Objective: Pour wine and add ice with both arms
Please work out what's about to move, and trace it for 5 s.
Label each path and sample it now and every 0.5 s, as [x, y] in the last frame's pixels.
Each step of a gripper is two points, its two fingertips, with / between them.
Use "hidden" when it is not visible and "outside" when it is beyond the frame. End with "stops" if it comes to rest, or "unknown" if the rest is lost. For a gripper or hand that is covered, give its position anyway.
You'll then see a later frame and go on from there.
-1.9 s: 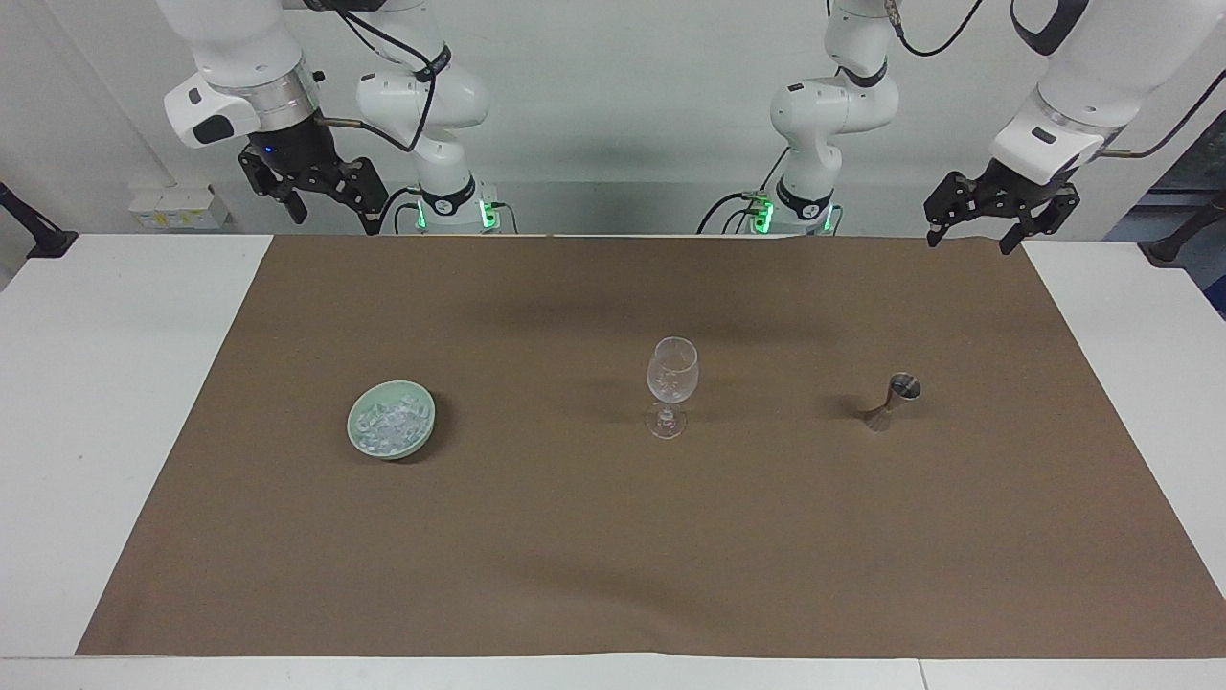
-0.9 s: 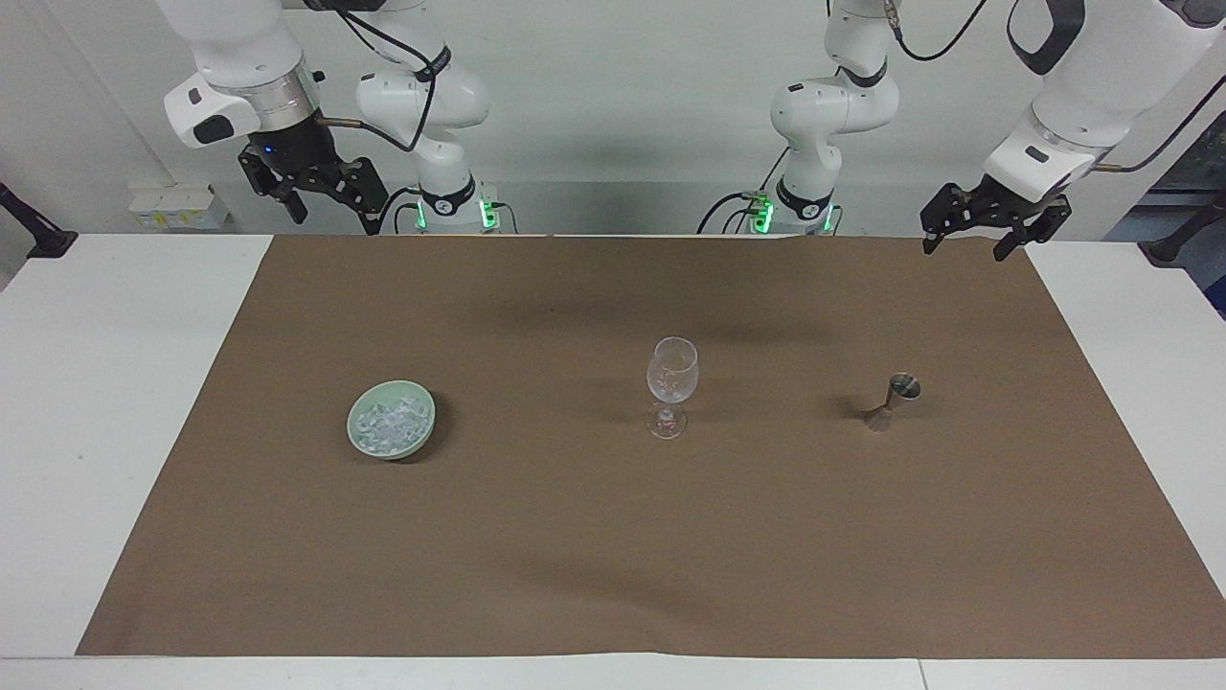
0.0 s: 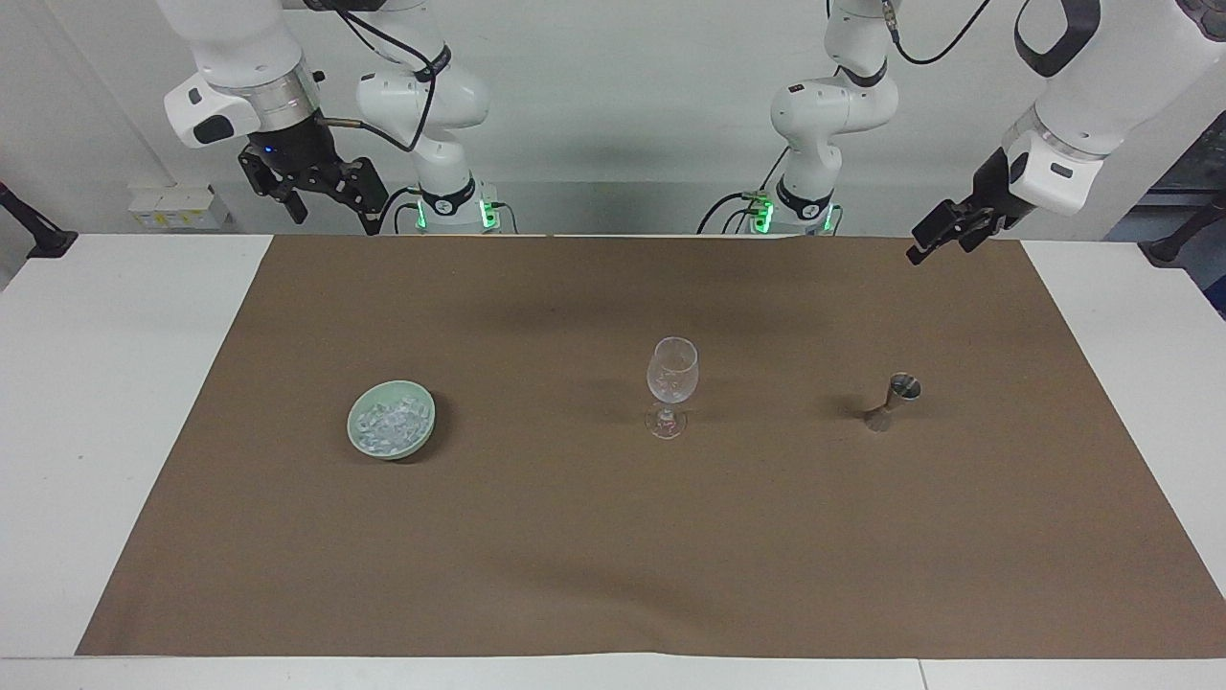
robot's left gripper: [916, 258]/[965, 247] [904, 268]/[937, 247] [943, 317]/[948, 282] [968, 378]/[954, 332] [957, 406]/[937, 358] [937, 430]/[917, 382] [916, 438]/[897, 390] [903, 436]/[885, 389] [906, 436]/[887, 389] [904, 435]/[886, 391] [896, 430]/[883, 398]

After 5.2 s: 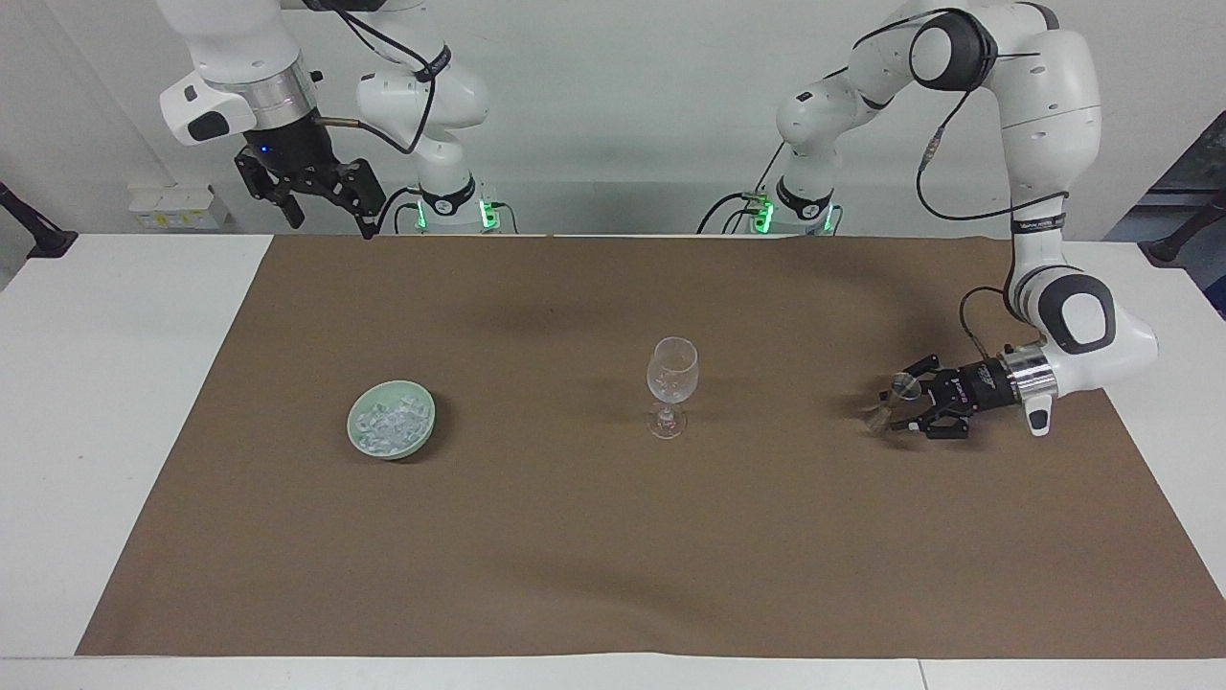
metal jigger: [893, 401] [891, 404] [893, 406] [893, 394] [865, 374] [818, 358] [760, 343] [734, 347] [720, 352] [711, 354] [713, 359]
robot's left gripper: [894, 428]/[883, 400] [889, 420]/[885, 409] [890, 419]/[886, 408] [893, 409]/[889, 398] [864, 389]/[859, 377] [813, 373]/[809, 361] [753, 355]/[751, 343] [728, 361]/[727, 349] [717, 365]/[716, 354] stops
robot's right gripper: [303, 224]/[369, 234] [303, 224]/[369, 234] [303, 224]/[369, 234] [303, 224]/[369, 234] [303, 224]/[369, 234] [296, 224]/[362, 235] [291, 228]/[358, 238] [291, 232]/[360, 239] [293, 240]/[363, 245] [294, 241]/[364, 246] [295, 250]/[365, 253]

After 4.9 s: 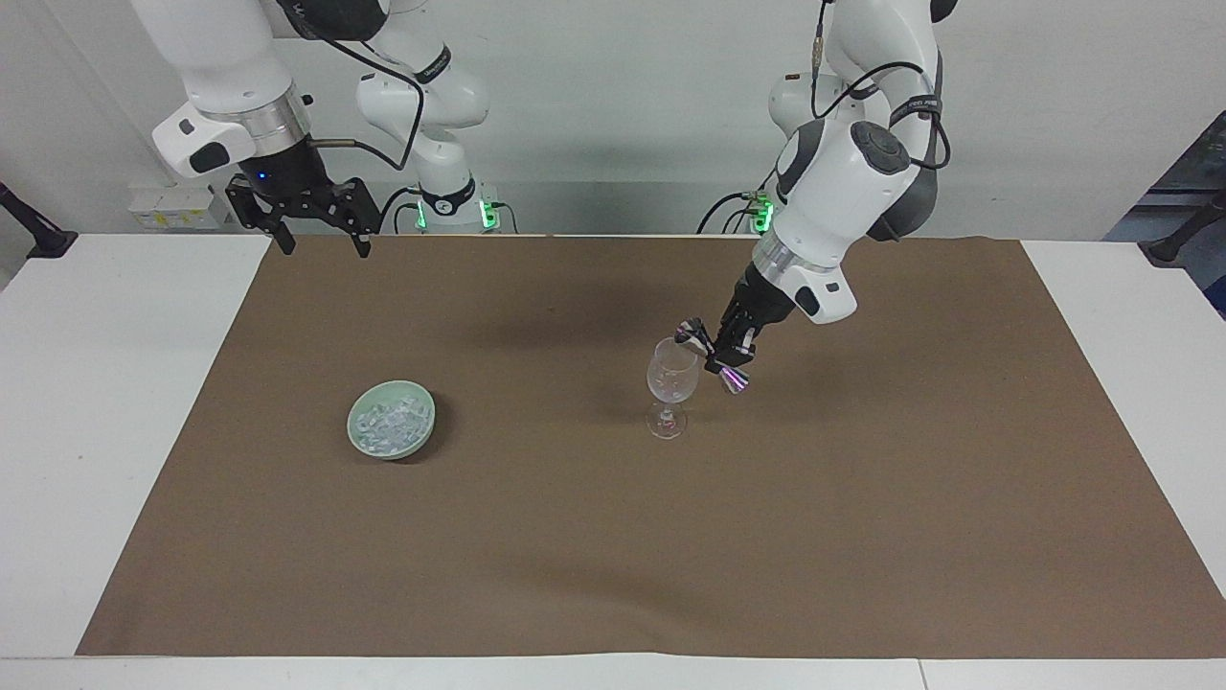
metal jigger: [713, 358] [715, 364] [716, 366] [715, 366] [716, 368] stops
robot's left gripper: [712, 370]/[713, 360] [715, 375]/[716, 366] [715, 377]/[718, 369] [715, 378]/[718, 369] [715, 380]/[719, 372] [717, 381]/[721, 373] stops

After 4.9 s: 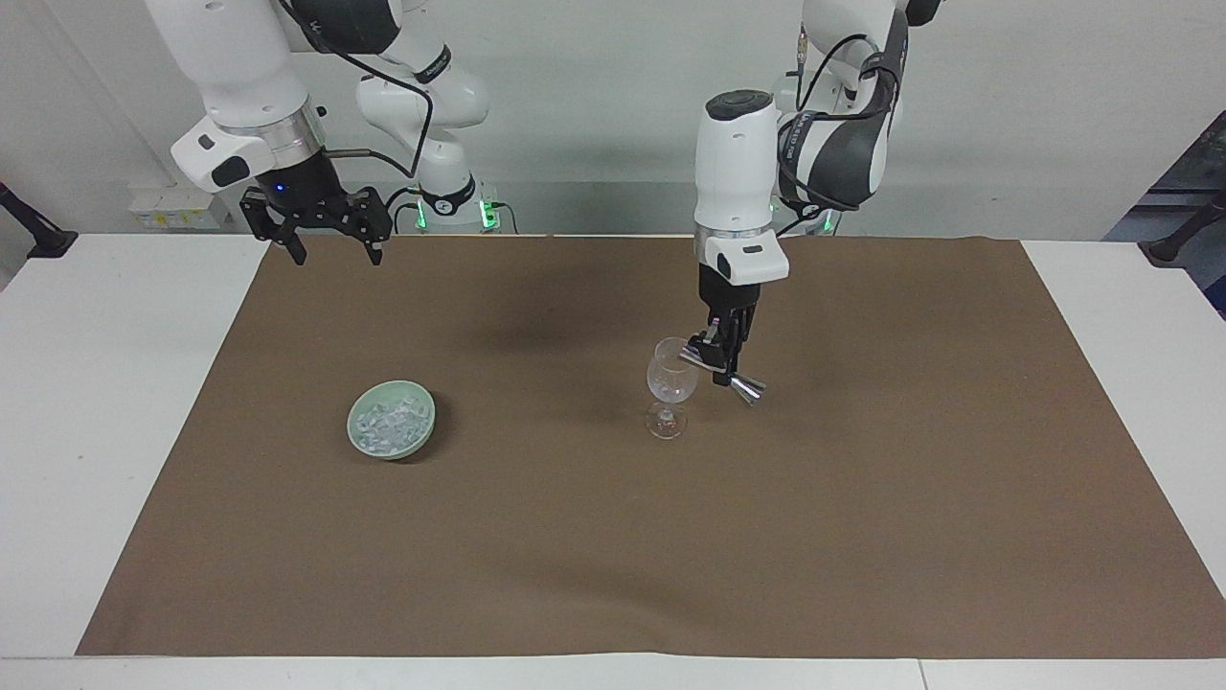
metal jigger: [724, 374] [725, 375] [726, 376] [726, 376] [725, 375] [720, 374] [720, 373] [717, 370] [720, 359] [765, 355] [829, 371]
robot's left gripper: [723, 384]/[729, 376] [726, 385]/[732, 377] [727, 385]/[733, 378] [728, 385]/[734, 378] [726, 385]/[732, 378] [722, 383]/[728, 376] [722, 384]/[728, 377] [720, 382]/[725, 375] [718, 371]/[721, 363] [764, 367]/[765, 357] [831, 383]/[830, 372]
robot's right gripper: [306, 260]/[376, 260] [305, 264]/[376, 264] [305, 265]/[375, 265] [296, 265]/[367, 266] [295, 265]/[365, 266] [295, 264]/[365, 266] [294, 264]/[365, 266] [294, 264]/[364, 266] [287, 265]/[357, 267] [288, 264]/[357, 267] [300, 302]/[367, 304]

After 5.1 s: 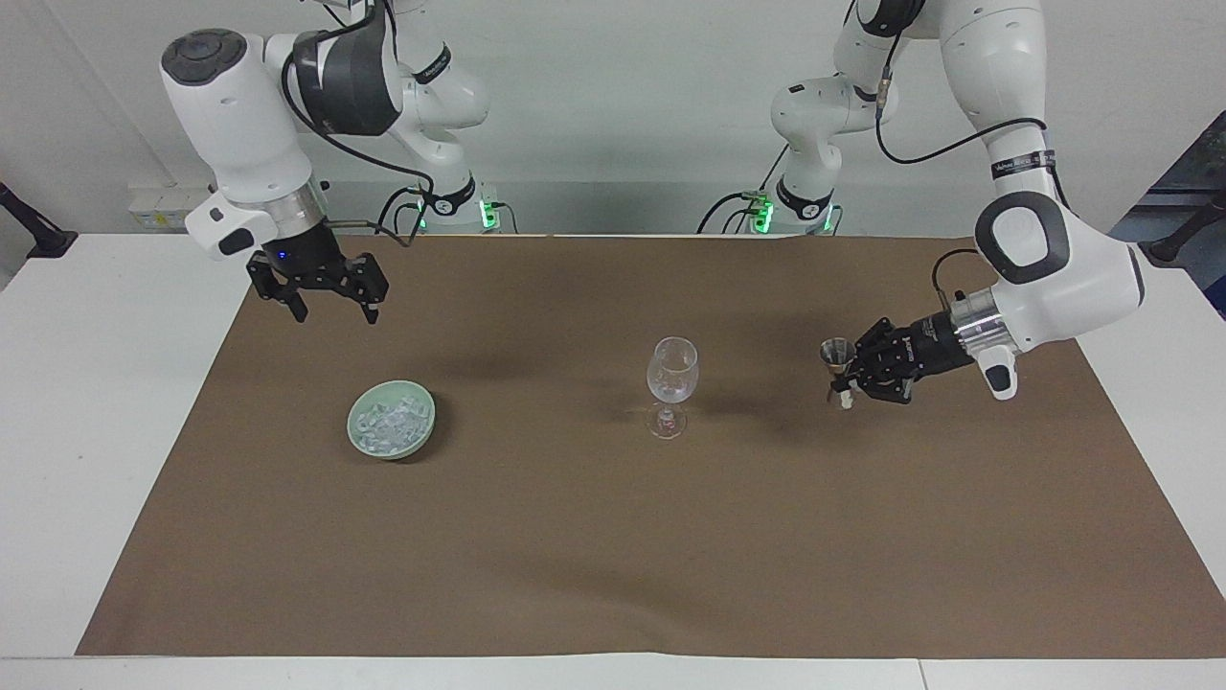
metal jigger: [841, 374] [879, 383] [885, 389] stops
clear ice cube: [389, 418] [389, 418] [389, 418] [389, 418] [389, 418] [389, 418] [389, 418] [383, 408] [365, 374] [342, 331] [328, 295]
robot's left gripper: [836, 387]/[834, 376] [877, 398]/[873, 387] [881, 402]/[877, 391] [878, 402]/[874, 391] [885, 408]/[880, 398] [881, 409]/[875, 398] [896, 422]/[875, 379] [924, 415]/[908, 375] [964, 390]/[955, 354] [1004, 358]/[1011, 335] [969, 320]/[1008, 305]
robot's right gripper: [306, 316]/[372, 317] [330, 377]/[391, 378] [341, 399]/[400, 401] [353, 406]/[409, 407] [364, 418]/[418, 417] [371, 421]/[413, 420] [383, 423]/[403, 423] [378, 419]/[397, 418] [359, 380]/[381, 380] [335, 328]/[358, 329] [322, 296]/[345, 297]

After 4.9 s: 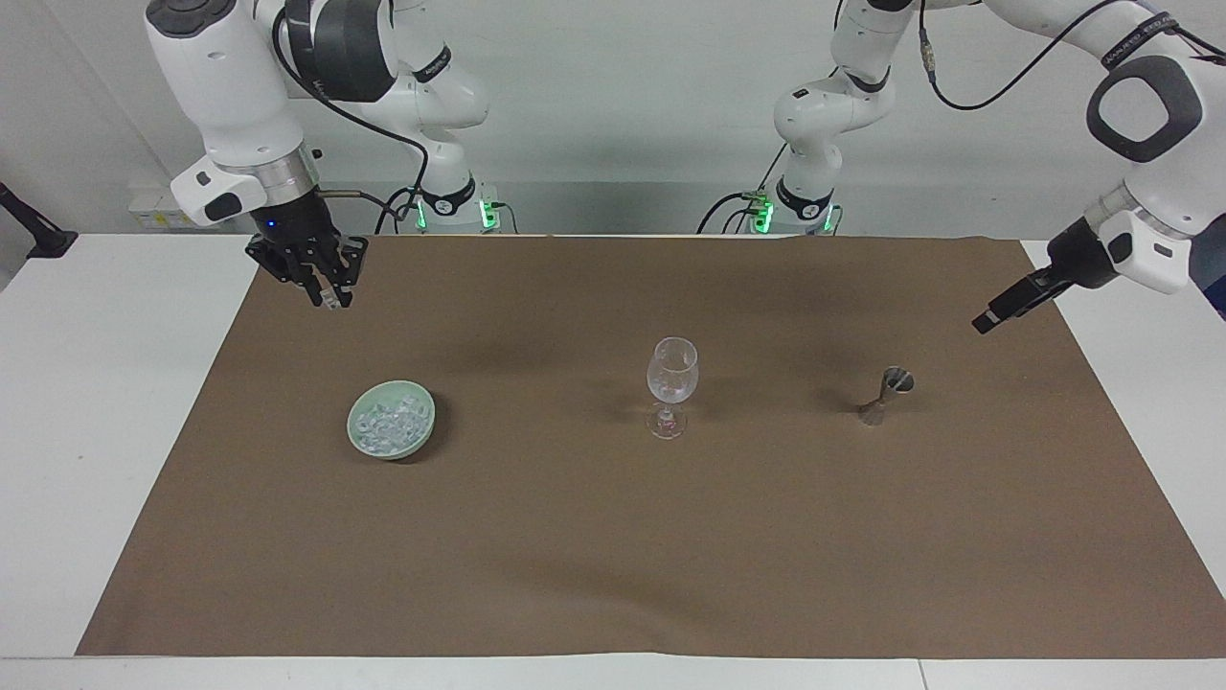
clear ice cube: [329, 299] [326, 282] [350, 280] [392, 280] [454, 280] [517, 270] [579, 281] [630, 304] [661, 327] [675, 346] [676, 354]
robot's left gripper: [983, 328]/[1015, 312] [923, 302]/[977, 292] [898, 273]/[963, 276] [899, 244]/[966, 248] [904, 243]/[972, 249] [913, 240]/[981, 246] stops
robot's right gripper: [323, 302]/[347, 303] [319, 285]/[342, 286] [344, 282]/[367, 284] [384, 283]/[408, 283] [445, 282]/[468, 282] [511, 270]/[532, 273] [577, 279]/[598, 283] [622, 306]/[643, 309] [655, 329]/[676, 332] [669, 355]/[690, 358] [666, 358]/[687, 361]

